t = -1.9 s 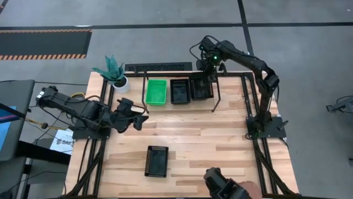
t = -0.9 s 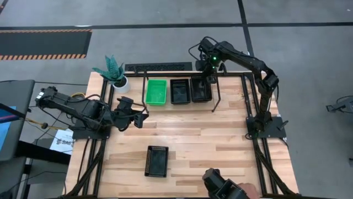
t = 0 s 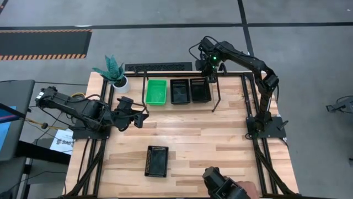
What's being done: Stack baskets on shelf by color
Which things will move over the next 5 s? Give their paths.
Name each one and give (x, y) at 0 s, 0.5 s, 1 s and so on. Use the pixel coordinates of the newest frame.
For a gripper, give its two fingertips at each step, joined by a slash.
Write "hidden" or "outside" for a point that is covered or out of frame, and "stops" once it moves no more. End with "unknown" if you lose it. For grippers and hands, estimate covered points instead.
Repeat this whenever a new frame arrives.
black perforated basket: (157, 161) (157, 161) (157, 161) (157, 161) (166, 160) (190, 157) (191, 157) (192, 156) (193, 156) (195, 156) (198, 128)
robot's left gripper: (143, 112)/(148, 114) (142, 122)/(147, 125) (136, 140)/(141, 146) (132, 157)/(138, 163) (141, 159)/(147, 164) (174, 155)/(179, 159) (169, 151)/(173, 158) (164, 146)/(169, 153) (162, 147)/(167, 154) stops
robot's right gripper: (201, 78)/(201, 75) (199, 75)/(199, 72) (193, 96)/(193, 92) (207, 124)/(205, 119) (217, 149)/(216, 143) (211, 154)/(211, 147) (218, 157)/(217, 148) (204, 175)/(201, 165) (200, 173)/(198, 164) (201, 173)/(199, 167) (201, 156)/(201, 156)

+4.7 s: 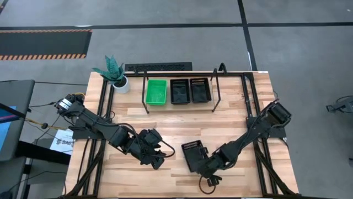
black perforated basket: (195, 156) (200, 110) (200, 89) stops
robot's left gripper: (161, 147)/(165, 154) (159, 146)/(163, 153) (153, 136)/(158, 143) (152, 135)/(157, 142) (152, 134)/(157, 141) (152, 134)/(157, 141) (150, 123)/(155, 129) (150, 125)/(155, 131) (151, 124)/(156, 130) (151, 121)/(155, 130) (141, 129)/(138, 136)
robot's right gripper: (200, 172)/(199, 171) (202, 128)/(202, 128) (199, 100)/(199, 100) (200, 98)/(200, 98) (201, 99)/(201, 98) (201, 100)/(200, 95) (199, 89)/(200, 83) (198, 102)/(198, 98) (197, 95)/(198, 91) (219, 89)/(220, 85) (235, 104)/(234, 100)

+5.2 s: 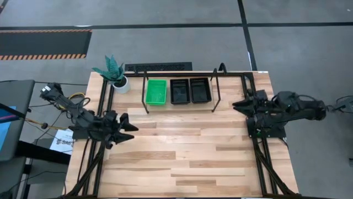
robot's left gripper: (138, 130)/(134, 136) (133, 132)/(127, 138) (134, 133)/(129, 140) (138, 133)/(135, 140) (139, 131)/(138, 138) (140, 130)/(138, 137) (134, 133)/(130, 141) (134, 130)/(130, 138) stops
robot's right gripper: (233, 108)/(232, 105) (225, 118)/(224, 114) (221, 118)/(221, 114) (219, 118)/(219, 114) (218, 116)/(219, 112) (219, 120)/(219, 117) (221, 121)/(220, 116) (219, 123)/(218, 119) (218, 120)/(218, 116) stops

